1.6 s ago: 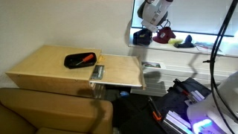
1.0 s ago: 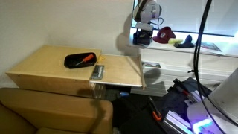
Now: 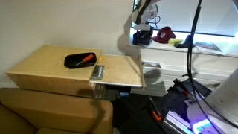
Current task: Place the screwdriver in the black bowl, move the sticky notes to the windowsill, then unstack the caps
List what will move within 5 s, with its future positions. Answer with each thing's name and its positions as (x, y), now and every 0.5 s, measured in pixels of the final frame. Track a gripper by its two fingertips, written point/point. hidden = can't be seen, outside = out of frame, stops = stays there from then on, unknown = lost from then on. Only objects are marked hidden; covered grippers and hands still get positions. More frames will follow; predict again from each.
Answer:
navy cap with yellow logo: (142, 37) (142, 37) (141, 38) (140, 38) (139, 38) (139, 38) (142, 38) (145, 39) (146, 40) stops
light blue cap: hidden hidden hidden (141, 39) (140, 39) (140, 39) (142, 40) (145, 40) hidden (148, 41) (148, 41)
gripper: (150, 38)/(141, 38) (147, 36)/(138, 37) (146, 32)/(137, 32) (147, 30)/(140, 27) (142, 33)/(133, 31) (149, 31)/(140, 29) (156, 35)/(148, 33) (162, 40)/(156, 36) (160, 44)/(157, 36) (155, 35)/(152, 26) (147, 21)/(144, 12)

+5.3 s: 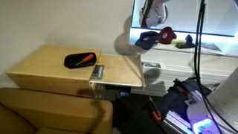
navy cap with yellow logo: (148, 40) (148, 40) (148, 40) (148, 41) (148, 41) (148, 42) (146, 41) (146, 41) (143, 41) (141, 40) (144, 39)
light blue cap: (148, 41) (148, 41) (148, 41) (148, 41) (148, 41) (148, 43) (147, 42) (146, 42) (144, 42) (143, 42) (145, 41)
gripper: (149, 22)/(147, 12) (150, 25)/(148, 16) (145, 29)/(144, 21) (149, 35)/(148, 29) (150, 38)/(150, 34) (152, 42)/(151, 39) (149, 38)/(148, 36) (148, 39)/(148, 38) (146, 39)/(146, 39) (142, 37)/(141, 37) (145, 37)/(145, 37)

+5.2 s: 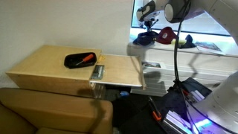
navy cap with yellow logo: (146, 38) (150, 35) (150, 29) (145, 23) (146, 17) (156, 12) (161, 15) (164, 18) (155, 16) (151, 10) (150, 15)
light blue cap: (146, 40) (149, 38) (149, 36) stops
gripper: (149, 36)/(149, 35) (154, 31)/(154, 31) (153, 21)/(153, 21) (143, 11)/(143, 11) (155, 6)/(156, 6) outside (172, 2)/(173, 2) (173, 9)/(173, 9) (164, 6)/(165, 6) outside (147, 1)/(155, 1)

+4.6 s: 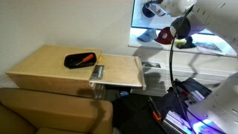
navy cap with yellow logo: (150, 9) (150, 16) (150, 23) (151, 26) (149, 27) (146, 27) (147, 28) (147, 28) (147, 28) (147, 28) (146, 26)
gripper: outside (146, 4)/(154, 4) (154, 19)/(158, 18) (159, 28)/(161, 27) (150, 27)/(154, 23) (146, 29)/(149, 23) (149, 26)/(151, 22) (150, 24)/(150, 22) (151, 25)/(153, 20) (151, 23)/(154, 16) (151, 19)/(155, 12)

